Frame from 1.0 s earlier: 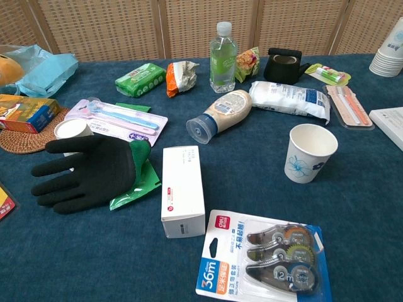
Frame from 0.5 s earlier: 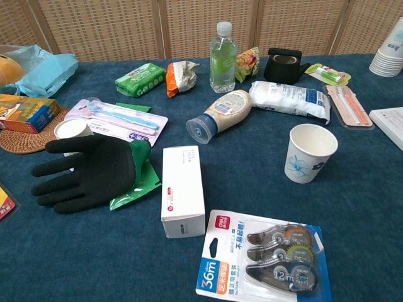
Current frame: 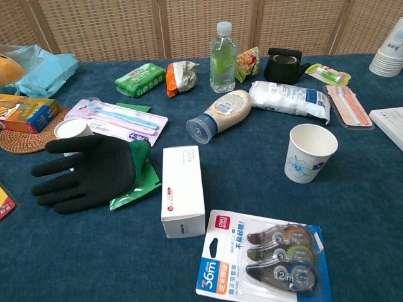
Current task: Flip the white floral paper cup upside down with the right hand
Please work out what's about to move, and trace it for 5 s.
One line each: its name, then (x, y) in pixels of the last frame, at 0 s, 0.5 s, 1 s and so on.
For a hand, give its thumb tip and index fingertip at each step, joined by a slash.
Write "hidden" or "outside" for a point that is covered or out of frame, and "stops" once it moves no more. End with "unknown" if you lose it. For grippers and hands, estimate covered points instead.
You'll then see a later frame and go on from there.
white floral paper cup: (310, 154) (310, 154) (310, 154) (310, 154) (310, 154) (309, 154) (303, 148) (289, 134) (284, 128) (296, 147) (312, 152)
right robot hand: outside (372, 151)/(327, 96) (341, 165)/(296, 116) (324, 168)/(280, 122) (321, 167)/(279, 127) (319, 164)/(283, 134) (312, 155)/(282, 129) (300, 135)/(274, 112) (298, 127)/(276, 107) (311, 152)/(285, 121) (339, 138)/(307, 99)

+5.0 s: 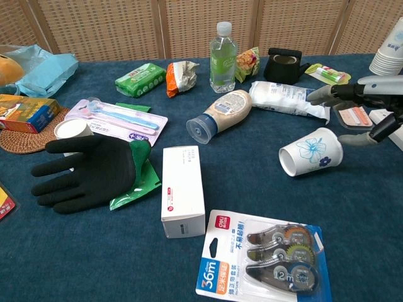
white floral paper cup: (312, 152) (311, 152) (311, 152) (311, 152) (313, 154) (312, 153) (303, 143) (291, 133) (292, 139) (306, 146) (310, 149)
right robot hand: (339, 138)/(307, 99) (340, 152)/(299, 108) (326, 168)/(284, 125) (324, 167)/(283, 127) (323, 170)/(286, 138) (317, 169)/(290, 140) (305, 162)/(284, 126) (295, 139)/(277, 106) (297, 142)/(278, 109) (313, 142)/(286, 113) (331, 121)/(300, 87)

